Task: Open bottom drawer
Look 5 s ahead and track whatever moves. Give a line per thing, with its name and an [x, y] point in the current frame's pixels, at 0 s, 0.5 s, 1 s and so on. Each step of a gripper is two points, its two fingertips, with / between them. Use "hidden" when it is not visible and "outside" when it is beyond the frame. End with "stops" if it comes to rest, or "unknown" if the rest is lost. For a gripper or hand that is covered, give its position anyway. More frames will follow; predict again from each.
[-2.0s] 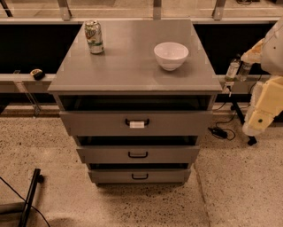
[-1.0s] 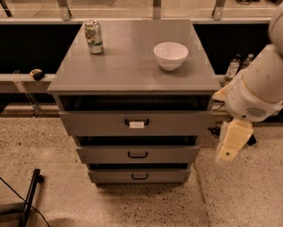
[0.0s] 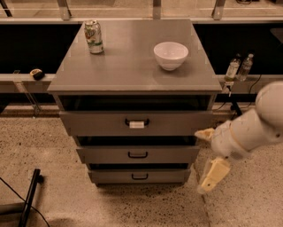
robot gripper: [195, 134]/[200, 192] [184, 142]/[189, 198] [176, 145]/[179, 201] [168, 150]/[169, 203] [165, 155]/[168, 205] [164, 168]/[166, 213] [164, 172]/[165, 216] [161, 169]/[166, 210] [161, 168]/[168, 206] [165, 166]/[171, 202] [168, 164]/[174, 198]

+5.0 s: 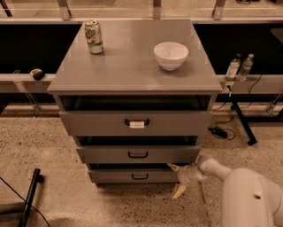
robot gripper: [168, 164]/[174, 198] [170, 163]/[175, 195] [171, 165]/[172, 191] [170, 167]/[172, 190] [170, 168]/[172, 191] [167, 175]/[171, 199] [168, 178]/[173, 211] [167, 175]/[174, 212] [166, 169]/[172, 206] [166, 166]/[170, 199] [168, 168]/[170, 194]

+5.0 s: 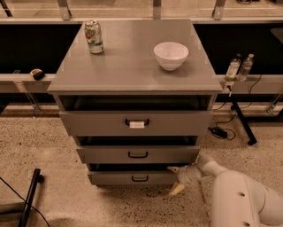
gray drawer with black handle: [139, 175] [139, 177] [139, 179] [139, 183] [139, 188] stops
robot gripper: [168, 168]/[170, 194] [168, 170]/[169, 193] [168, 175]/[170, 196] [167, 186]/[171, 209] [168, 202]/[172, 219] [169, 200]/[173, 216] [166, 191]/[168, 198] [164, 187]/[165, 189] [163, 186]/[164, 189] [161, 186]/[162, 189] [159, 187]/[160, 189]

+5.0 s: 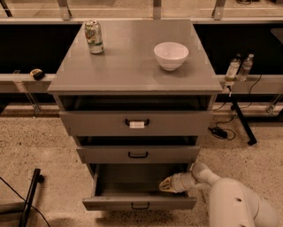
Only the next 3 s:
gray drawer with black handle: [139, 188] [139, 190] [140, 192] [140, 194] [140, 197] stops
robot gripper: [159, 187]/[160, 189] [160, 192]/[161, 195] [160, 198]/[161, 200] [160, 203]/[162, 205] [161, 207]/[163, 210] [162, 210]/[164, 213] [162, 210]/[164, 213]

